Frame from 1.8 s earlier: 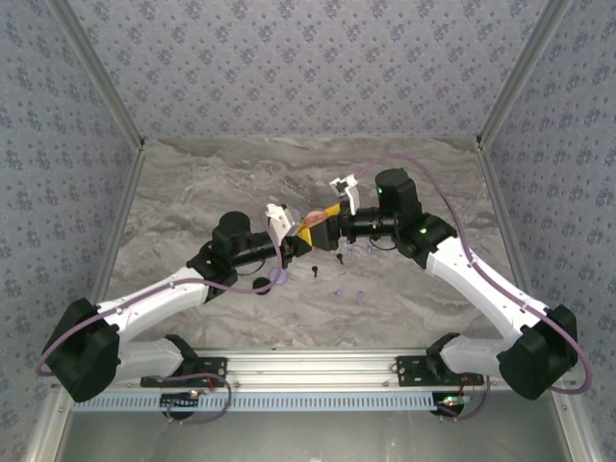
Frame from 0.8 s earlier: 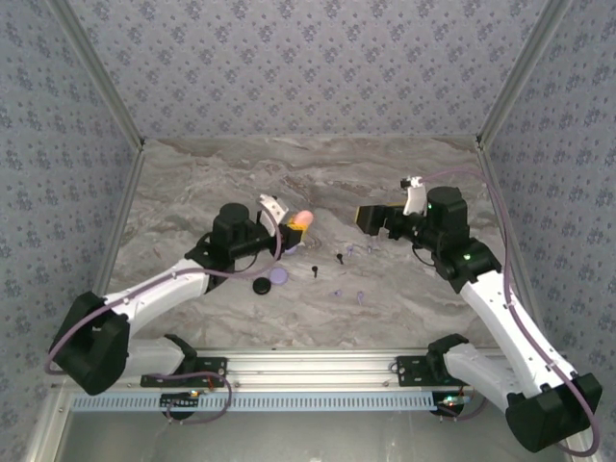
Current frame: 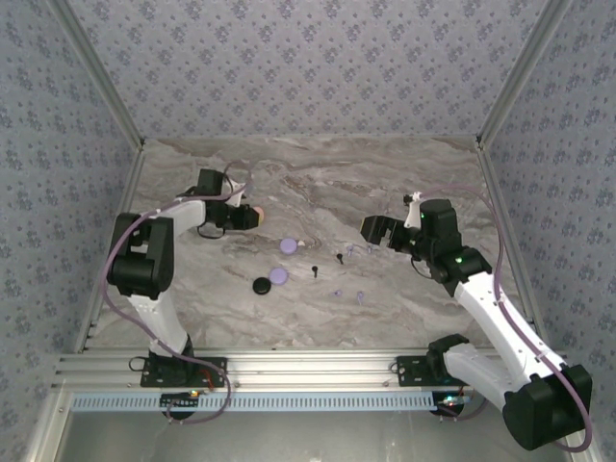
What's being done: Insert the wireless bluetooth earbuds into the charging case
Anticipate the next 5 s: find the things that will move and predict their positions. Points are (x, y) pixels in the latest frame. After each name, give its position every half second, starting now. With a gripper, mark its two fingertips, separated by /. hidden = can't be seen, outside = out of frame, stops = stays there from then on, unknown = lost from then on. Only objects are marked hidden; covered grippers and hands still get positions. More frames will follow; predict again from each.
purple earbud charging case: (288, 246) (288, 246) (288, 246) (288, 246) (288, 246) (288, 246) hidden hidden (306, 218) hidden hidden
robot's left gripper: (255, 222)/(259, 222) (254, 226)/(264, 224) (241, 207)/(256, 207) (208, 202)/(236, 205) (200, 215)/(232, 216) (200, 217)/(231, 218) (202, 219)/(233, 219) (203, 219)/(234, 219) (230, 203)/(253, 209) (277, 215)/(289, 229) (296, 221)/(305, 232)
robot's right gripper: (364, 224)/(392, 231) (365, 225)/(393, 232) (363, 230)/(393, 236) (309, 237)/(342, 233) (274, 237)/(304, 231) (279, 247)/(304, 241) (286, 250)/(306, 244) (292, 249)/(306, 244) (304, 226)/(318, 214) (308, 237)/(313, 218) (307, 238)/(312, 219)

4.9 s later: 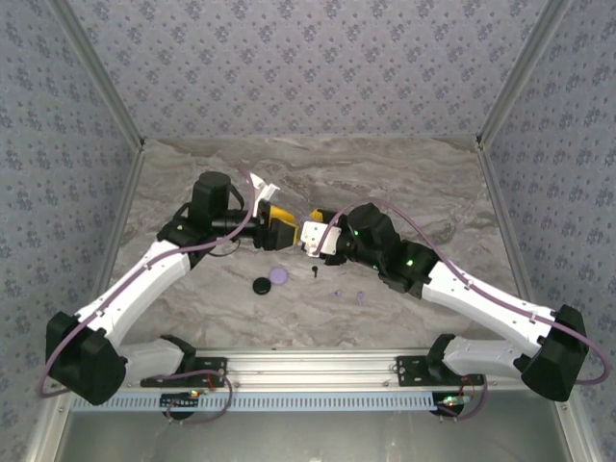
purple earbud charging case: hidden hidden hidden (314, 228) (314, 228) (315, 226) (310, 227) (307, 226) (304, 225) stops
robot's left gripper: (294, 220)/(303, 232) (304, 227)/(307, 232) (304, 224)/(306, 227) (306, 223)/(308, 228) (312, 229)/(315, 235) (313, 230)/(315, 236) (307, 231)/(309, 237) (301, 229)/(303, 236) stops
robot's right gripper: (307, 238)/(312, 219) (307, 237)/(312, 218) (312, 241)/(327, 202) (324, 246)/(345, 210) (321, 230)/(341, 201) (325, 217)/(344, 190) (344, 217)/(369, 196) (356, 229)/(378, 226) (366, 244)/(381, 243) (365, 242)/(377, 242) (365, 244)/(374, 244)

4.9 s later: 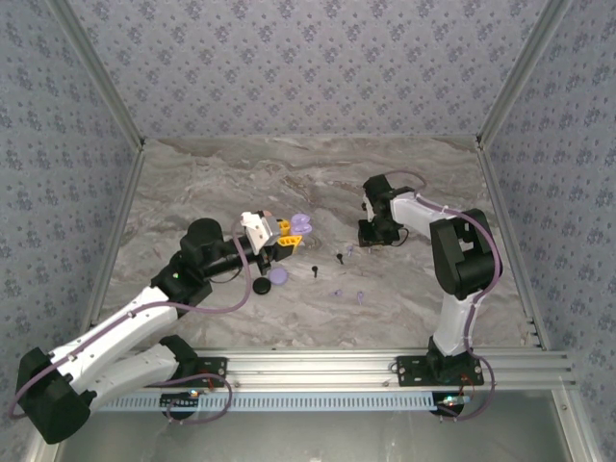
purple earbud charging case: (300, 225) (298, 226) (299, 224) (301, 216) (303, 211) (304, 211) (304, 211) (305, 211) (305, 211) (304, 211) (299, 211)
purple earbud: (371, 249) (371, 249) (370, 228) (335, 217) (312, 211) (309, 212) (308, 213) (308, 213) (308, 214) hidden (302, 214)
robot's left gripper: (297, 230)/(300, 236) (294, 230)/(298, 237) (296, 229)/(299, 235) (300, 222)/(304, 228) (301, 216)/(305, 222) (302, 215)/(305, 221) (302, 216)/(306, 221) (302, 216)/(306, 221) (303, 216)/(307, 222) (303, 215)/(307, 220) (296, 216)/(300, 221)
robot's right gripper: (365, 244)/(374, 244) (367, 245)/(374, 245) (364, 212)/(370, 211) (325, 198)/(330, 196) (314, 202)/(319, 200) (310, 202)/(316, 200) (308, 203)/(314, 201) (308, 204)/(314, 202) (309, 208)/(315, 206) (308, 211)/(328, 204) (350, 212)/(370, 211)

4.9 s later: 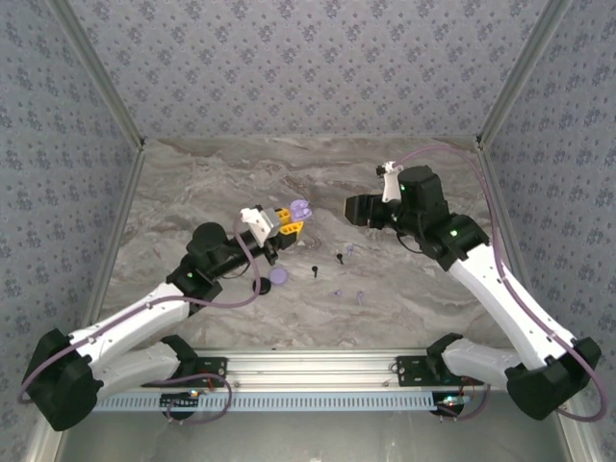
purple earbud charging case: (300, 211) (292, 214) (288, 215) (285, 217) (285, 218) (295, 220) (309, 221) (315, 223) stops
purple earbud: (304, 214) (295, 217) (292, 218) (289, 220) (289, 221) (298, 223) (312, 224) hidden hidden hidden hidden
purple earbud: (349, 250) (349, 250) (349, 250) (349, 250) (346, 250) hidden (319, 221) (312, 220) stops
robot's left gripper: (298, 216)/(302, 221) (288, 220)/(293, 225) (283, 223)/(287, 229) (282, 224)/(286, 229) (282, 224)/(286, 229) (291, 229)/(295, 234) (307, 225)/(310, 230) (314, 227)/(317, 232) stops
robot's right gripper: (347, 204)/(367, 203) (351, 248)/(367, 247) (345, 249)/(357, 247) (345, 250)/(354, 248) (348, 250)/(354, 249) (341, 220)/(347, 218) (323, 221)/(328, 216) (314, 214)/(319, 209) stops

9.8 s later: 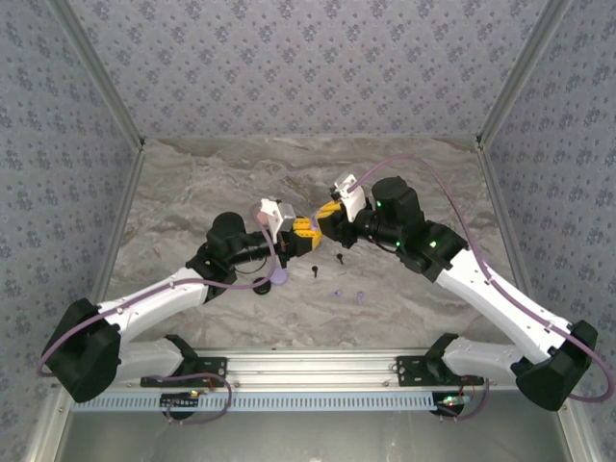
robot's right gripper: (316, 217)/(321, 212) (317, 217)/(322, 212) (317, 218)/(322, 212) (316, 219)/(322, 212) (315, 219)/(321, 212) (315, 217)/(323, 209) (318, 210)/(330, 198) (334, 210)/(348, 201) (319, 219)/(335, 211) (317, 221)/(331, 212) (320, 217)/(340, 205)

